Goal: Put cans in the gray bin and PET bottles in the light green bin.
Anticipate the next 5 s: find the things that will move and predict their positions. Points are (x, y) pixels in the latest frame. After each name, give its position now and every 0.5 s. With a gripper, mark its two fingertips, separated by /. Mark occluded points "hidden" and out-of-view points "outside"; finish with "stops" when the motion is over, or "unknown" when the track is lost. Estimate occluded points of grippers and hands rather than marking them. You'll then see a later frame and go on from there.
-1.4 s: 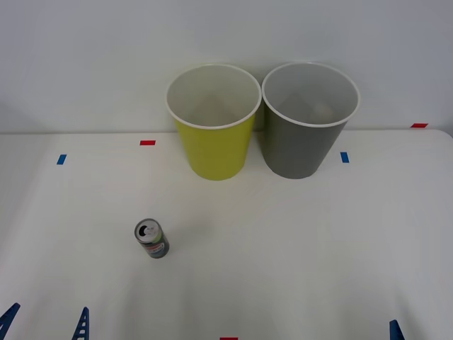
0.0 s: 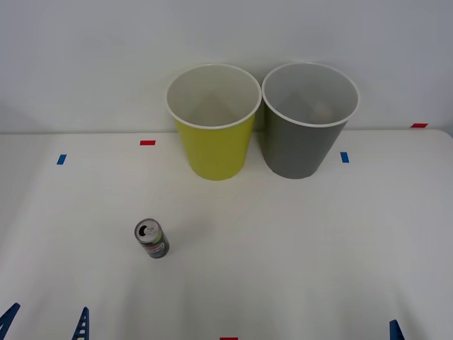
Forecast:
robot's left gripper: (83, 311)/(20, 307) (83, 311)/(20, 307) (83, 311)/(20, 307) (83, 311)/(20, 307) (83, 311)/(20, 307) (98, 314)/(40, 301) (126, 311)/(81, 282) (148, 290)/(109, 260) (161, 277)/(127, 245) (170, 260)/(137, 230) (175, 249)/(142, 221)

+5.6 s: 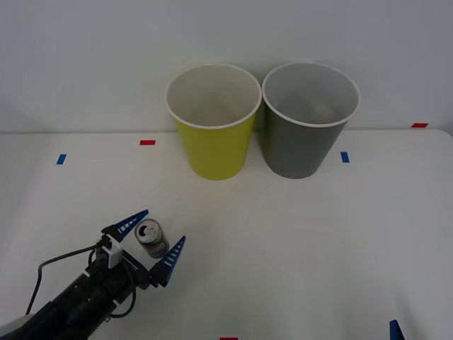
black Pepsi can: (152, 238) (152, 237) (155, 235) (158, 233) (167, 224) (163, 207) (146, 172) (133, 127) (139, 69) (187, 35) (228, 11)
robot's left gripper: (182, 239)/(149, 214) (173, 229)/(157, 217) (165, 224)/(165, 223) (167, 223)/(166, 222) (181, 214)/(180, 213) (178, 196)/(177, 195) (159, 164)/(158, 163) (151, 109)/(149, 108) (157, 55)/(155, 54) (206, 16)/(204, 15) outside

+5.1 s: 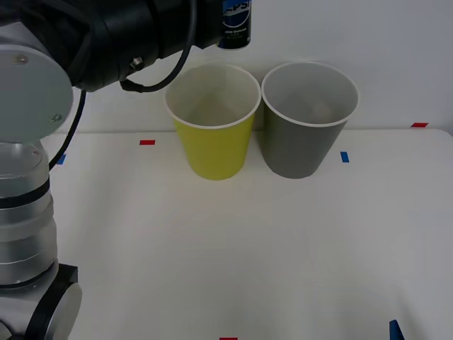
black Pepsi can: (234, 8) (275, 2) (299, 1) (314, 5) (324, 12) (330, 15) hidden hidden hidden hidden hidden
robot's left gripper: outside outside outside outside outside (342, 2)/(341, 2) (357, 9)/outside (365, 2)/outside outside (298, 6)/outside (240, 48)/(190, 26)

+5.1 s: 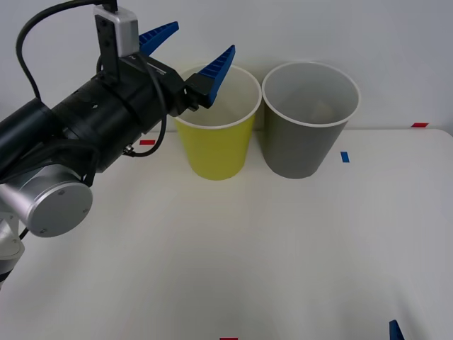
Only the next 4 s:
robot's left gripper: (227, 52)/(176, 30) (173, 81)/(118, 60) (138, 107)/(79, 87) (113, 152)/(53, 136) (84, 206)/(21, 194) (74, 274)/(9, 264) (71, 313)/(4, 307) (74, 322)/(7, 316) (73, 321)/(6, 315)

